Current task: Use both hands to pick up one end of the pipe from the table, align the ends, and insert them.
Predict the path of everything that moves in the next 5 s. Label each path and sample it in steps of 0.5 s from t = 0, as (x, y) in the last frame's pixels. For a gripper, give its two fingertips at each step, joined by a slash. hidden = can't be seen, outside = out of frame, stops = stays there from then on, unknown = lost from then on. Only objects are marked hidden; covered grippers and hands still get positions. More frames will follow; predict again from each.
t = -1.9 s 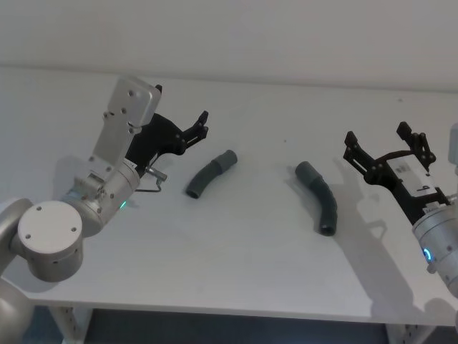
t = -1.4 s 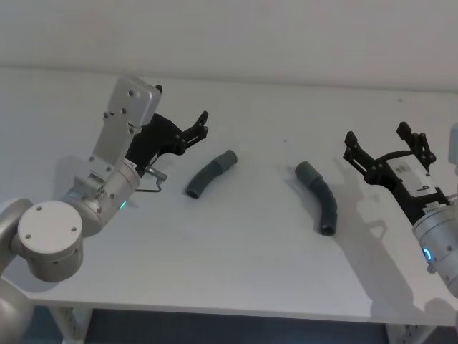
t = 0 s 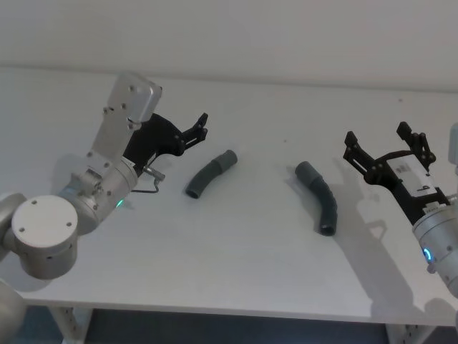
robot's left gripper: (161, 90)/(205, 118) (168, 106)/(208, 136) (183, 124)/(217, 157) (189, 135)/(220, 167) (194, 141)/(224, 171) (195, 141)/(225, 170) (200, 142)/(229, 170) (203, 144)/(232, 171) (208, 148)/(229, 168) (213, 154)/(223, 163) (213, 154)/(223, 163)

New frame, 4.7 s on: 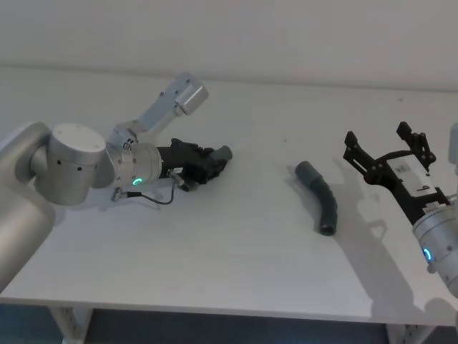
robot's right gripper: (350, 134)/(400, 123) (341, 136)/(390, 125) (311, 160)/(356, 145) (291, 189)/(333, 172) (295, 194)/(337, 179) (296, 199)/(337, 185) (296, 199)/(337, 185) (301, 199)/(334, 188) (311, 196)/(326, 191) (313, 196)/(324, 192) (311, 190)/(322, 186)

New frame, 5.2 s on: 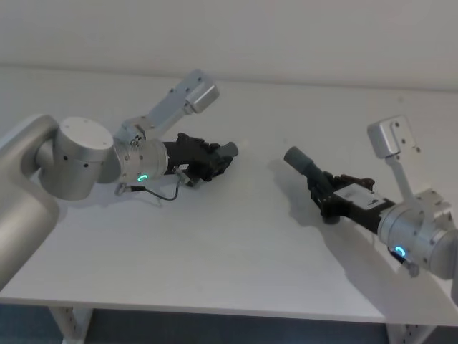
gray hose with white connector: (214, 159) (208, 150) (203, 147) (214, 154) (224, 162) (229, 167) (229, 170) (226, 170) (223, 169) (224, 169) (227, 171)
gray hose with wide socket: (318, 181) (318, 161) (322, 166) (323, 175) (324, 184) (325, 188) (324, 189) (323, 188) stops
robot's left gripper: (219, 150)/(229, 160) (217, 139)/(225, 152) (214, 136)/(220, 151) (226, 145)/(229, 160) (239, 153)/(241, 169) (244, 159)/(246, 175) (245, 162)/(246, 178) (240, 161)/(241, 177) (235, 160)/(237, 175) (237, 160)/(238, 176) (240, 162)/(241, 178)
robot's right gripper: (311, 180)/(322, 175) (310, 162)/(320, 155) (314, 168)/(322, 158) (318, 174)/(326, 163) (316, 186)/(323, 175) (314, 190)/(322, 179) (313, 191)/(320, 179) (310, 191)/(318, 180) (309, 190)/(317, 179) (308, 191)/(315, 180) (306, 192)/(313, 181)

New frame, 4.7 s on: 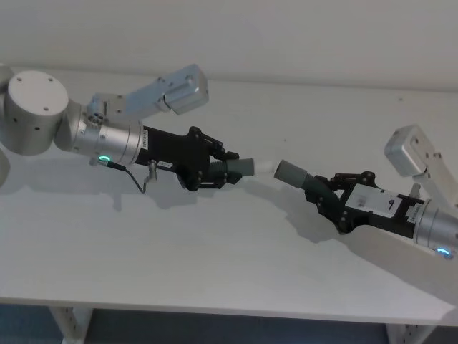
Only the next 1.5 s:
gray hose with white connector: (225, 170) (229, 171) (233, 173) (235, 173)
robot's left gripper: (237, 161)/(239, 177) (242, 162)/(244, 178) (247, 165)/(249, 181) (250, 166)/(251, 182)
robot's right gripper: (307, 192)/(314, 181) (307, 190)/(314, 179) (306, 183)/(313, 172) (306, 182)/(313, 170)

